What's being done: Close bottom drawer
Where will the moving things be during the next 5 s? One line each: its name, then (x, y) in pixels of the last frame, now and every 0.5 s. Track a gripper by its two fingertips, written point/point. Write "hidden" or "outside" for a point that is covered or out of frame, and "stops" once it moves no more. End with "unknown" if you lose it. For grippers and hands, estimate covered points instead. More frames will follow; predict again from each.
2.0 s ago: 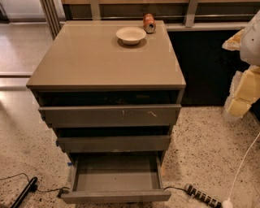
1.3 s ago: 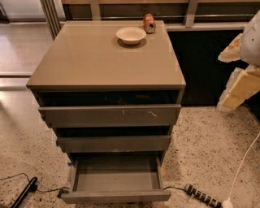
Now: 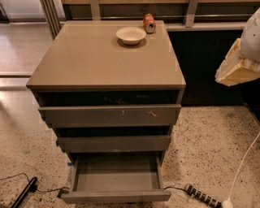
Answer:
robot gripper with yellow fingers: (217, 76)/(218, 82) (215, 92)/(217, 97) (212, 116)/(214, 121) (210, 137)/(212, 143) (208, 155)/(210, 162) (207, 177)/(209, 182) (208, 206)/(210, 206) outside outside (187, 205)/(189, 206) (175, 195)/(177, 200)

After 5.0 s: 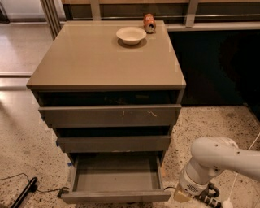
robot gripper with yellow fingers: (175, 195)/(177, 200) (174, 199)/(176, 204) (173, 204)/(175, 206) (171, 206)/(173, 206) outside outside outside outside outside outside outside

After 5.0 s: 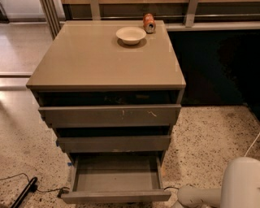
gray drawer: (117, 178) (117, 178) (117, 178) (117, 178) (117, 178) (117, 177) (117, 177) (117, 174) (117, 173) (117, 171) (117, 170)
robot gripper with yellow fingers: outside outside (144, 206)/(146, 206) (141, 206)/(143, 206) (139, 202)/(141, 205) (138, 202)/(141, 205) (138, 202)/(141, 205) (136, 197)/(138, 200) (135, 194)/(137, 197) (133, 192)/(135, 196) (133, 193)/(135, 196)

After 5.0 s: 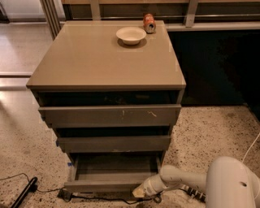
gray drawer: (117, 170) (117, 168) (117, 162) (117, 161) (117, 160) (117, 156) (117, 155) (117, 154) (117, 152) stops
robot gripper with yellow fingers: (133, 193)/(135, 196) (130, 190)/(132, 194) (127, 183)/(129, 187) (126, 182)/(128, 186) (124, 179)/(126, 183) (121, 173)/(123, 176) (120, 171)/(122, 174) (119, 170)/(120, 174) (116, 168)/(118, 171) (119, 169)/(120, 173) (125, 172)/(127, 176)

